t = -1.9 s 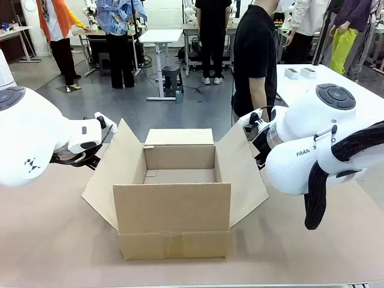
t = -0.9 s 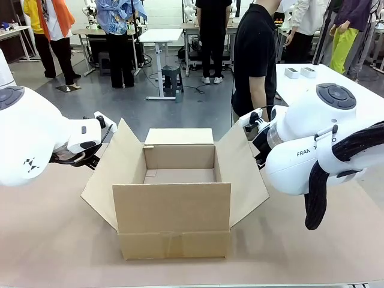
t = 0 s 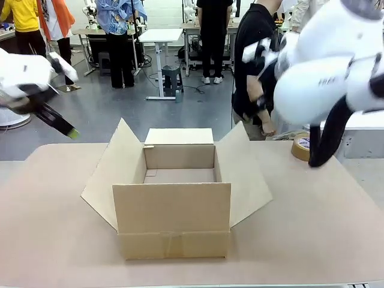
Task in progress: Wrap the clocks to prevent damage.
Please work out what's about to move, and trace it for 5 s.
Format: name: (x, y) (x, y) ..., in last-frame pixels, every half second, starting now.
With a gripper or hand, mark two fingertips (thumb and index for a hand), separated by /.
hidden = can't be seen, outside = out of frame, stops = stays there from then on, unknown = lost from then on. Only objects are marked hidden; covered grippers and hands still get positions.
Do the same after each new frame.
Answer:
small white clock: hidden hidden hidden hidden (292, 73) hidden (302, 80) (306, 82) (312, 85) (314, 87) (314, 88)
small white clock: hidden hidden hidden hidden hidden hidden (315, 82) (319, 83) (325, 85) (326, 87) (326, 88)
hand on the left: (274, 131)/(271, 136) (295, 86)/(293, 92) outside outside (330, 70)/(332, 74) (336, 81)/(340, 85) (340, 86)/(344, 90) (344, 90)/(349, 94) (350, 93)/(356, 97) (353, 91)/(358, 95) (354, 87)/(359, 91)
hand on the right: outside outside outside outside outside (303, 70)/(307, 67) (310, 78)/(317, 76) (314, 79)/(322, 77) (316, 75)/(323, 72) (324, 74)/(332, 72) (334, 73)/(342, 72)
robot's left gripper: (78, 138)/(59, 122) (46, 118)/(29, 100) (49, 119)/(31, 102) (49, 119)/(31, 102) (54, 120)/(53, 104) (26, 113)/(30, 99) (8, 106)/(9, 93) outside/(0, 97) outside/(1, 97) outside/(3, 93) (7, 107)/(8, 100)
robot's right gripper: (269, 105)/(247, 119) (279, 68)/(253, 81) (276, 75)/(251, 88) (276, 74)/(251, 88) (276, 68)/(258, 79) (317, 97)/(312, 110) (338, 93)/(331, 106) (347, 90)/(341, 104) (346, 92)/(340, 106) (346, 92)/(340, 105) (340, 97)/(337, 104)

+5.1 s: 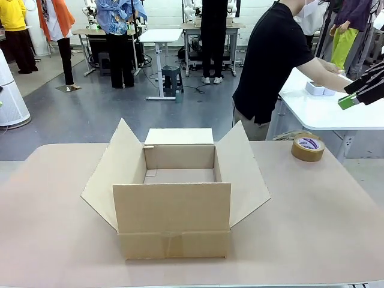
clear bubble wrap: (312, 92) (312, 92) (312, 92) (310, 91) (309, 91) (309, 90) (311, 87) (315, 84) (319, 87) (321, 89) (322, 89)
hand on the left: (354, 86)/(359, 90) (342, 91)/(345, 96) (330, 96)/(331, 102) (317, 97)/(317, 103) (301, 103)/(302, 108) (299, 100)/(297, 106) (305, 90)/(303, 96) (320, 80)/(319, 87) (341, 91)/(339, 98) (347, 94)/(345, 101) (337, 87)/(334, 92)
hand on the right: (336, 73)/(344, 73) (317, 75)/(324, 74) (299, 76)/(306, 75) (288, 76)/(293, 74) (277, 79)/(280, 78) outside outside (287, 66)/(292, 63) (302, 73)/(307, 71) (311, 77)/(316, 76) outside
robot's left gripper: (7, 106)/(8, 101) (5, 104)/(5, 103) (4, 101)/(4, 100) (14, 99)/(14, 99) (27, 103)/(27, 103) (64, 110)/(64, 110) (66, 111)/(66, 111) (88, 115)/(88, 115) (111, 144)/(111, 144) (119, 157)/(119, 157) (114, 160)/(114, 160)
robot's right gripper: (344, 94)/(340, 105) (341, 99)/(338, 105) (341, 99)/(341, 99) (331, 95)/(331, 96) (265, 81)/(265, 81) (241, 114)/(241, 114) (241, 115)/(240, 115) (227, 132)/(227, 132) (224, 140)/(223, 140) (230, 154)/(230, 154) (241, 167)/(240, 167)

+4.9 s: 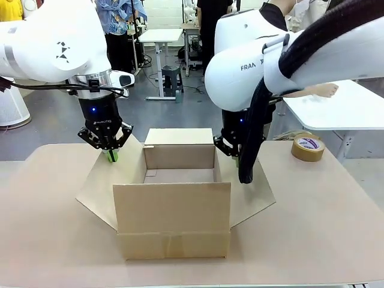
robot's left gripper: (116, 160)/(116, 160) (107, 169)/(107, 169) (108, 182)/(108, 182) (110, 189)/(110, 189) (112, 192)/(112, 192) stops
robot's right gripper: (238, 164)/(238, 164) (245, 175)/(245, 175) (243, 186)/(243, 186) stops

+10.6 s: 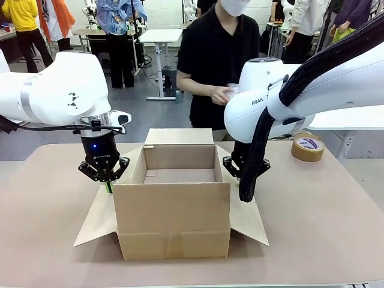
clear bubble wrap: (238, 92) (217, 97) (196, 101) (190, 126) (185, 150) (179, 175) stops
hand on the left: (233, 89)/(230, 100) (211, 89)/(203, 100) (188, 89)/(176, 100) (175, 107)/(166, 117) (161, 126)/(155, 133) (148, 144)/(145, 150) (147, 144)/(144, 150) (148, 144)/(145, 150) (151, 143)/(148, 149) (154, 136)/(152, 142) (165, 131)/(162, 138)
hand on the right: outside outside (214, 88)/(221, 95) (218, 106)/(224, 112) (222, 123)/(227, 130) (227, 140)/(230, 147) (226, 141)/(229, 147) (221, 138)/(224, 144) (208, 128)/(213, 135) (203, 121)/(203, 127) (186, 139)/(191, 148)
robot's left gripper: (112, 192)/(112, 192) (112, 192)/(112, 192) (112, 192)/(112, 192) (112, 192)/(112, 192) (112, 192)/(112, 192) (112, 192)/(112, 192) (112, 191)/(111, 191) (88, 162)/(88, 162) (52, 157)/(52, 157) (54, 161)/(54, 161) (57, 160)/(57, 160)
robot's right gripper: (242, 187)/(242, 187) (242, 187)/(242, 187) (242, 187)/(242, 187) (242, 187)/(242, 187) (242, 187)/(242, 187) (242, 187)/(242, 187) (243, 186)/(242, 186) (274, 165)/(274, 165) (314, 151)/(314, 151) (329, 156)/(329, 157) (329, 161)/(329, 162)

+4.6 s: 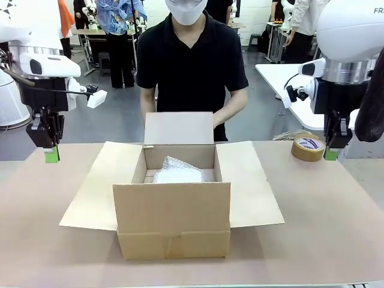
hand on the left: (155, 134)/(152, 140) (168, 130)/(165, 137) (162, 147)/(146, 159) (163, 170)/(142, 187) (167, 172)/(149, 191) (166, 175)/(149, 193) (166, 177)/(150, 194) stops
hand on the right: (203, 120)/(201, 126) (181, 143)/(188, 154) (181, 144)/(188, 156) (181, 144)/(188, 156) outside outside outside outside outside outside outside
robot's right gripper: (330, 158)/(330, 158) (329, 161)/(329, 161) (329, 161)/(329, 161) (329, 161)/(329, 161) (329, 161)/(329, 161) (329, 161)/(329, 161) (320, 163)/(320, 163) (296, 165)/(297, 165) (294, 165)/(294, 165) (286, 169)/(286, 169) (268, 183)/(268, 183)

